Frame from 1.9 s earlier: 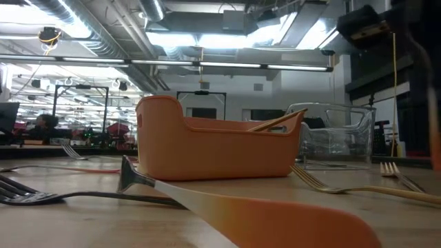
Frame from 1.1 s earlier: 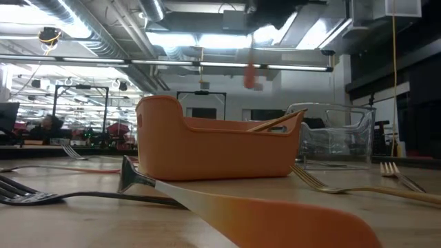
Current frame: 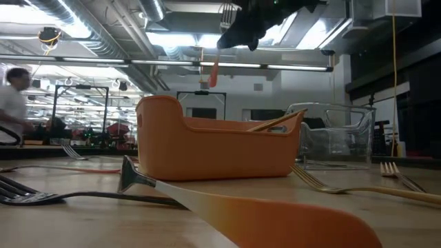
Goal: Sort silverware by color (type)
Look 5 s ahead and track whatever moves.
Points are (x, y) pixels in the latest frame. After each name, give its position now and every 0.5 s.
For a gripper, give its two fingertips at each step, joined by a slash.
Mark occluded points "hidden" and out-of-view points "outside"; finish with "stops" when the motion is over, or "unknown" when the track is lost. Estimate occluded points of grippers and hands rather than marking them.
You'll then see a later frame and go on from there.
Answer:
orange-handled fork: (220, 44) (214, 58) (208, 72) (201, 85) (209, 108) (223, 120) (223, 120) (219, 126) hidden hidden hidden
robot's left gripper: outside (116, 21)/(117, 21) (134, 40)/(135, 39) (163, 40)/(165, 38) (173, 62)/(175, 61) (174, 65)/(176, 64) stops
robot's right gripper: (216, 45)/(216, 45) (200, 69)/(200, 70) (197, 74)/(197, 75) (197, 80)/(198, 80) (205, 109)/(205, 109) (219, 120)/(219, 120) stops

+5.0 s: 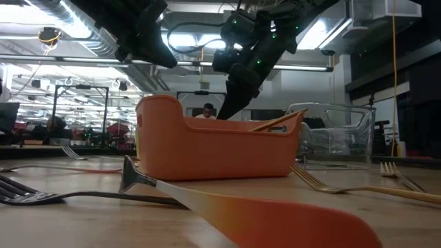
robot's right gripper: (217, 118)/(218, 119) (219, 83)/(220, 86) (234, 30)/(235, 36) (274, 15)/(275, 24) (344, 16)/(346, 28) (428, 11)/(433, 22) outside outside outside outside outside

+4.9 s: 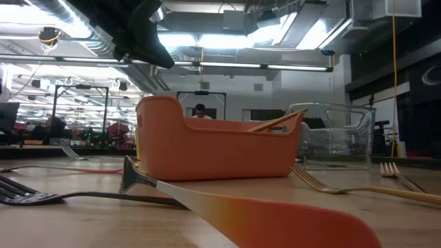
dark metal fork: hidden hidden hidden hidden hidden hidden hidden hidden (312, 100) (314, 134) (318, 152)
robot's right gripper: outside outside outside outside outside (405, 105)/(405, 105) (308, 18)/(308, 18) (285, 28)/(285, 28) (305, 96)/(305, 96) (300, 127)/(300, 127) (302, 147)/(302, 147)

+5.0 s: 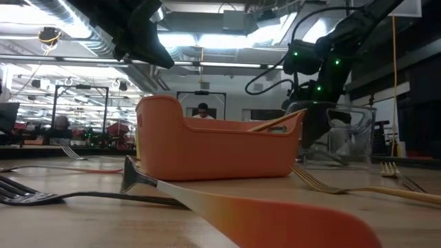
dark metal fork: (318, 152) (318, 158) (318, 163) stops
robot's left gripper: (171, 66)/(173, 65) (171, 66)/(173, 65) (171, 66)/(173, 64) (171, 66)/(173, 65) (169, 68)/(170, 68) (167, 72)/(168, 71) (166, 74)/(167, 73) (137, 103)/(138, 103) (128, 114)/(129, 114) (122, 130)/(121, 131) (120, 131)/(118, 132)
robot's right gripper: (302, 147)/(302, 147) (300, 148)/(300, 148) (298, 148)/(302, 148) (295, 146)/(299, 146) (272, 111)/(276, 113) (250, 49)/(253, 52) (247, 20)/(249, 24) (245, 16)/(247, 21) stops

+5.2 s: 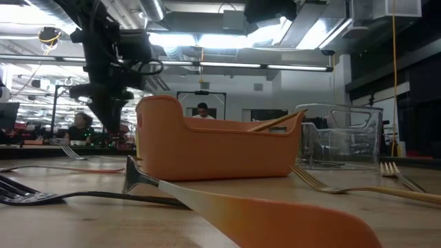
silver fork with pale handle: (94, 156) (94, 156) (94, 156) (92, 156) (93, 156) (108, 144) (143, 114) (159, 117) (175, 120) (195, 122) (209, 129)
robot's left gripper: (116, 132)/(113, 133) (97, 150)/(94, 151) (96, 156)/(92, 157) (96, 159)/(92, 160) (93, 160)/(93, 160) (109, 154)/(109, 154) (153, 125)/(153, 125) (187, 86)/(187, 86) (194, 86)/(194, 86) (199, 126)/(199, 126) (192, 135)/(192, 135)
robot's right gripper: (245, 17)/(247, 21) (245, 17)/(247, 21) (245, 17)/(247, 22) (245, 17)/(247, 22) (245, 17)/(247, 22) (245, 17)/(247, 22) (245, 17)/(247, 22) (245, 17)/(247, 22) (245, 17)/(247, 22) (242, 28)/(244, 32) (242, 34)/(244, 38)

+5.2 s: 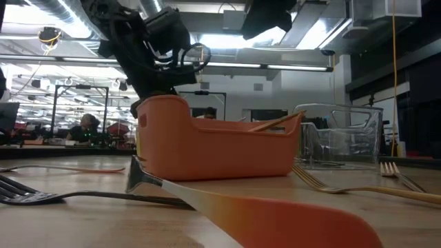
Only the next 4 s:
robot's left gripper: (185, 140)/(185, 140) (183, 141)/(183, 141) (184, 140)/(183, 141) (184, 139)/(183, 141) (201, 106)/(201, 106) (186, 44)/(186, 42) (143, 33)/(141, 31) (117, 36)/(114, 34) (106, 26)/(103, 23)
robot's right gripper: (242, 34)/(244, 38) (242, 34)/(244, 38) (242, 34)/(244, 38) (242, 34)/(244, 37) (252, 35)/(254, 39) (290, 17)/(291, 21) (326, 7)/(329, 11) outside (317, 5)/(329, 10)

